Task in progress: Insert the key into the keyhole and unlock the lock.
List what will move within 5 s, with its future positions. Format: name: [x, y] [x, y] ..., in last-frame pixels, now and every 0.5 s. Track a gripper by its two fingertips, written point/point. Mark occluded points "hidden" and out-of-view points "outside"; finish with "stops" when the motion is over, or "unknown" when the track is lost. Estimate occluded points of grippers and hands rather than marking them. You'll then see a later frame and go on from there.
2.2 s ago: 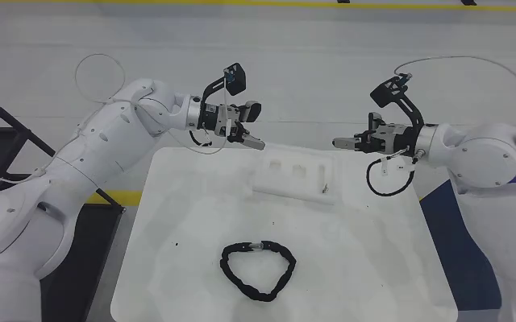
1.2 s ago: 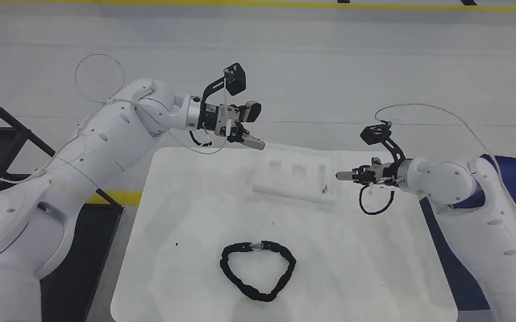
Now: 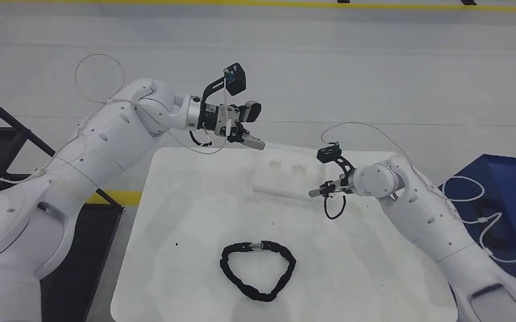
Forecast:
small metal key: hidden hidden [325, 188] [325, 187] [326, 181] [334, 173] [341, 160] [346, 154] [350, 150] [353, 147] [353, 147]
robot's left gripper: [259, 112]/[263, 150] [259, 112]/[263, 150] [259, 112]/[263, 150] [259, 112]/[263, 150] [259, 112]/[263, 150] [259, 112]/[263, 150] [259, 112]/[263, 150] [259, 112]/[263, 150] [253, 148]/[256, 185] [260, 195]/[256, 238] [262, 211]/[256, 256]
robot's right gripper: [308, 195]/[340, 183] [309, 194]/[330, 188] [314, 192]/[326, 190] [321, 191]/[325, 190] [325, 181]/[326, 181] [331, 174]/[331, 174] [342, 160]/[343, 160] [354, 146]/[355, 146] stops

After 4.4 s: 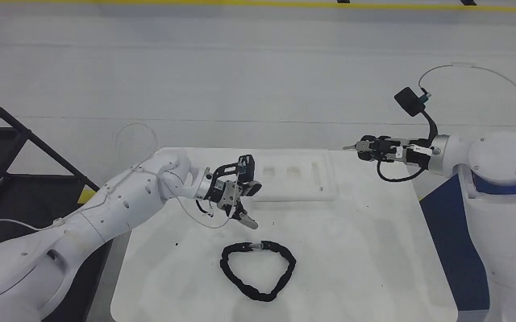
small metal key: [353, 147] [353, 147] [353, 147] [353, 147] [353, 147] [353, 147] [353, 147] [343, 173] [331, 191] [325, 197] [323, 198]
black chain lock: [258, 270] [258, 270] [258, 270] [258, 270] [258, 270] [258, 270] [260, 269] [264, 246] [279, 237] [289, 229] [294, 226]
robot's left gripper: [259, 188]/[256, 230] [262, 211]/[256, 256] [262, 211]/[256, 256] [256, 226]/[249, 272] [255, 229]/[250, 277] [257, 237]/[256, 261] [263, 241]/[263, 244] [276, 217]/[276, 221] [293, 208]/[293, 211] [303, 199]/[303, 202] [303, 199]/[303, 202]
robot's right gripper: [354, 146]/[355, 146] [354, 146]/[355, 146] [354, 146]/[355, 146] [354, 146]/[355, 146] [354, 146]/[355, 146] [354, 146]/[355, 146] [354, 146]/[355, 146] [344, 172]/[344, 173] [330, 192]/[331, 192] [324, 196]/[324, 196] [323, 195]/[324, 195]

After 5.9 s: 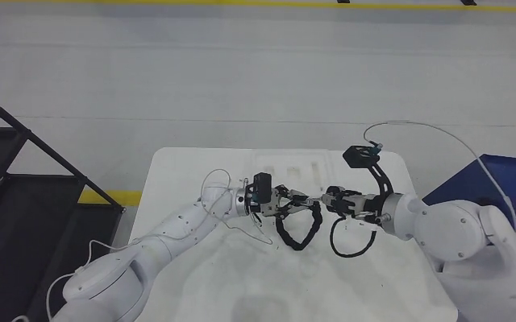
small metal key: [321, 199] [321, 200] [322, 196] [321, 195] [317, 197] [316, 197] [317, 196] [316, 195] [315, 193] stops
black chain lock: [299, 223] [299, 224] [298, 224] [299, 224] [300, 224] [300, 224] [300, 224] [299, 221] [298, 217] [297, 213] [295, 212]
robot's left gripper: [310, 201]/[310, 204] [311, 198]/[311, 202] [307, 198]/[307, 202] [309, 200]/[309, 203] [311, 199]/[312, 202] [312, 198]/[312, 202] [311, 198]/[312, 202] [311, 197]/[311, 200] [312, 194]/[312, 197] [309, 190]/[310, 194] [308, 190]/[308, 194]
robot's right gripper: [321, 197]/[322, 197] [321, 199]/[321, 199] [322, 193]/[323, 192] [323, 189]/[323, 189] [316, 194]/[317, 194] [316, 192]/[316, 192] [316, 191]/[317, 191] [318, 189]/[318, 189] [316, 187]/[317, 187] [312, 187]/[313, 187] [310, 190]/[311, 190]

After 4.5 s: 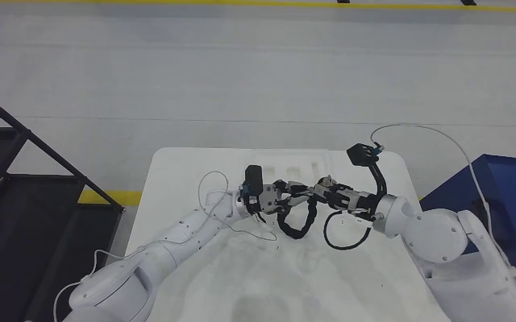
small metal key: [314, 191] [313, 191] [313, 189] [314, 183] [323, 184] [324, 188] [323, 192] [323, 196] [323, 198] stops
robot's left gripper: [309, 190]/[310, 194] [308, 190]/[308, 194] [305, 191]/[306, 195] [300, 185]/[300, 188] [307, 187]/[308, 190] [316, 191]/[316, 194] [314, 196]/[314, 199] [313, 201]/[313, 204] [312, 199]/[312, 202] [313, 202]/[313, 205] [315, 206]/[315, 210]
robot's right gripper: [312, 187]/[313, 187] [310, 190]/[311, 190] [306, 190]/[328, 186] [316, 218]/[341, 184] [313, 224]/[336, 179] [305, 232]/[326, 184] [321, 230]/[337, 177] [323, 231]/[337, 176] [326, 226]/[330, 175] [322, 208]/[323, 193] [320, 200]/[320, 199]

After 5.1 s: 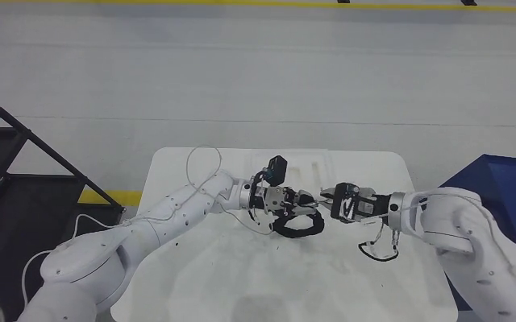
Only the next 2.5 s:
small metal key: [324, 201] [324, 205] [316, 219] [308, 249] [310, 254] [310, 258]
black chain lock: [298, 220] [299, 228] [293, 232] [290, 241] [289, 244] [289, 246]
robot's left gripper: [315, 207]/[315, 210] [314, 211]/[314, 214] [301, 220]/[300, 223] [294, 247]/[294, 250] [299, 229]/[295, 263] [287, 159]/[285, 204]
robot's right gripper: [319, 200]/[319, 198] [317, 202]/[317, 200] [324, 221]/[342, 179] [328, 225]/[350, 176] [325, 226]/[344, 175] [330, 199]/[342, 145]

